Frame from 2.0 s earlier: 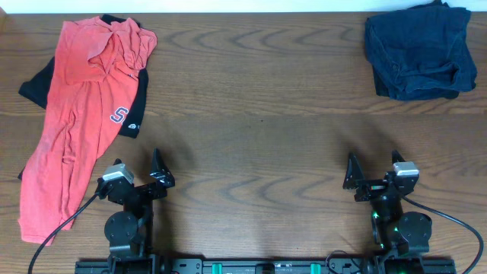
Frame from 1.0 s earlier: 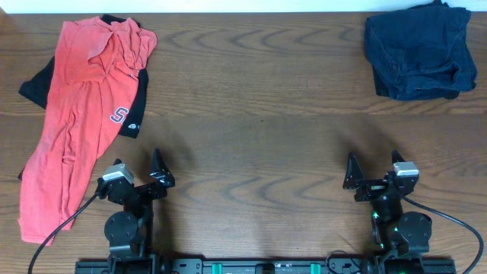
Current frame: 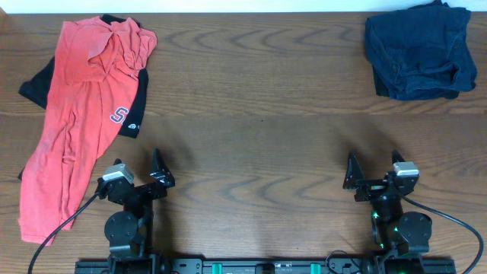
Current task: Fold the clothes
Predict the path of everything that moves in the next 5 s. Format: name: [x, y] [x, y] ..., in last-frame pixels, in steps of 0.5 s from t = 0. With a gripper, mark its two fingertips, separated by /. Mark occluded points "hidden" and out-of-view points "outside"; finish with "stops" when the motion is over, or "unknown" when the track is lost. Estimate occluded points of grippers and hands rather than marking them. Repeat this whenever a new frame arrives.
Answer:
robot's left gripper: [120, 162]/[158, 153] [120, 162]/[158, 153] [120, 162]/[158, 153] [120, 162]/[158, 153] [127, 161]/[164, 155] [122, 147]/[163, 140] [125, 120]/[165, 111] [138, 105]/[176, 104] [67, 140]/[98, 116] [49, 157]/[75, 130] [43, 153]/[62, 135]
robot's right gripper: [351, 153]/[391, 151] [351, 153]/[391, 151] [351, 153]/[391, 151] [359, 148]/[401, 147] [357, 146]/[400, 143] [352, 129]/[395, 122] [328, 83]/[364, 71] [318, 85]/[349, 76] [315, 86]/[346, 76] [299, 94]/[327, 82] [297, 95]/[324, 83]

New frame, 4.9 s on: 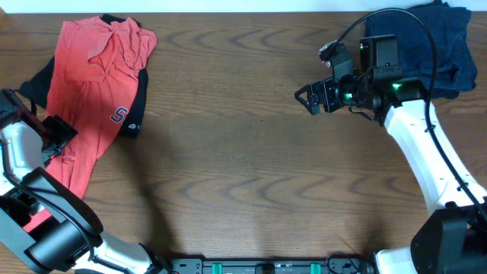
coral red t-shirt: [82, 114] [82, 114] [83, 113] [85, 108] [108, 99] [178, 84] [220, 90] [253, 101] [268, 106] [270, 108] [271, 109]
robot's left gripper: [43, 153]/[63, 134] [51, 157]/[67, 142] [61, 151]/[61, 150] [54, 139]/[55, 138] [95, 105]/[96, 104] [211, 65]/[212, 65] [284, 68]/[285, 68] [327, 92]/[328, 92] [319, 106]/[343, 111] [224, 76]/[260, 81] [202, 67]/[232, 68]
robot's right gripper: [296, 95]/[323, 83] [297, 95]/[325, 83] [299, 95]/[328, 83] [299, 95]/[329, 83] [306, 93]/[336, 83] [333, 95]/[363, 92] [345, 99]/[375, 100] [363, 98]/[393, 103] stops

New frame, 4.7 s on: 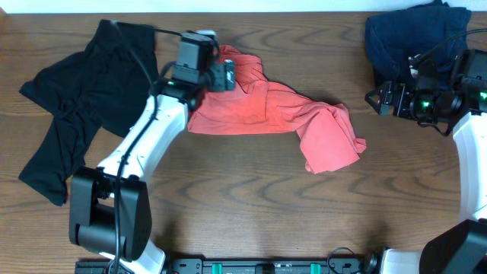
coral red t-shirt: [271, 109] [271, 109] [271, 109] [271, 109] [271, 109] [270, 108] [269, 106] [268, 102] [257, 101] [224, 105] [222, 106]
robot's left gripper: [197, 64]/[231, 65] [207, 74]/[233, 74] [221, 76]/[221, 76] [213, 68]/[232, 69] [215, 75]/[236, 79] [220, 76]/[221, 76] [204, 51]/[205, 51] [187, 56]/[188, 56] [148, 47]/[149, 47] [115, 23]/[116, 23] [116, 26]/[117, 26]
robot's right gripper: [366, 96]/[395, 102] [366, 96]/[394, 102] [367, 96]/[396, 101] [367, 96]/[396, 101] [367, 96]/[396, 101] [367, 96]/[396, 101] [366, 97]/[393, 103] [335, 113]/[363, 108] [320, 128]/[353, 118] [314, 142]/[344, 132] [307, 147]/[328, 141]

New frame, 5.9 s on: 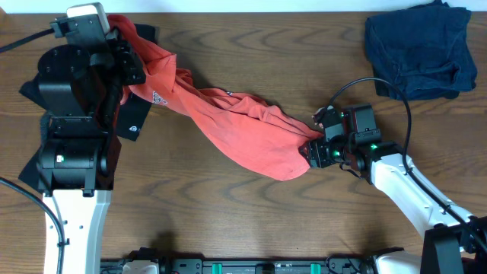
coral red t-shirt: [219, 108] [221, 100] [222, 93] [230, 88] [240, 83] [230, 99] [246, 114] [256, 58] [236, 16] [246, 55] [250, 77]
robot's left gripper: [117, 30]/[119, 30] [118, 30]/[119, 30] [114, 30]/[115, 30] [93, 31]/[95, 30] [70, 37]/[72, 37] outside [26, 9]/[28, 8] outside outside [127, 63]/[128, 63] [135, 117]/[136, 117]
robot's right gripper: [300, 148]/[319, 142] [303, 147]/[310, 146] [334, 107]/[334, 107] [395, 57]/[395, 57] [415, 42]/[415, 42] [458, 33]/[458, 33] outside outside outside [366, 49]/[366, 49] [367, 85]/[367, 85]

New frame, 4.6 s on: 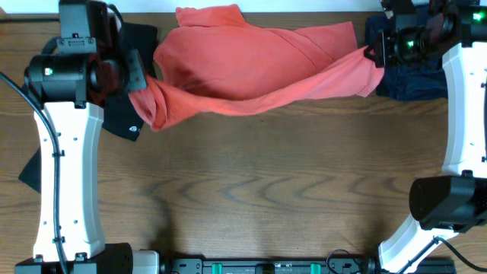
coral red t-shirt: [250, 67] [250, 79] [250, 102] [256, 114] [261, 119] stops
robot's left gripper: [130, 76]/[131, 76] [135, 121]/[136, 120] [140, 174]/[141, 173] [148, 165]/[149, 164] [151, 136]/[152, 135] [149, 131]/[149, 131] [152, 111]/[154, 110] [137, 120]/[173, 107] [169, 140]/[193, 136] [169, 152]/[188, 150] [176, 149]/[177, 149]
robot's right gripper: [365, 55]/[365, 55] [369, 86]/[369, 86] [373, 141]/[373, 141] [362, 172]/[363, 172] [375, 155]/[375, 155] [371, 163]/[373, 164] [371, 162]/[373, 162] [371, 163]/[373, 164] [369, 162]/[372, 163] stops

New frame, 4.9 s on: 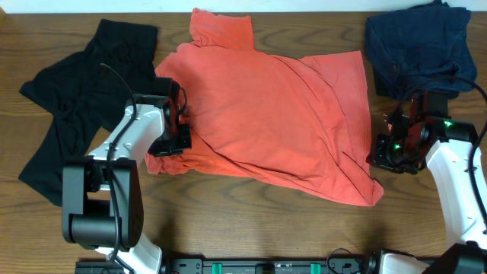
robot's left gripper: [176, 150]/[178, 150] [183, 129]/[184, 129] [199, 127]/[201, 127] [200, 127]/[201, 127] [216, 115]/[217, 115] [230, 115]/[231, 116] [205, 119]/[239, 122] [145, 122]/[183, 118] [152, 135]/[177, 134] [159, 148]/[160, 148] [123, 162]/[155, 154]

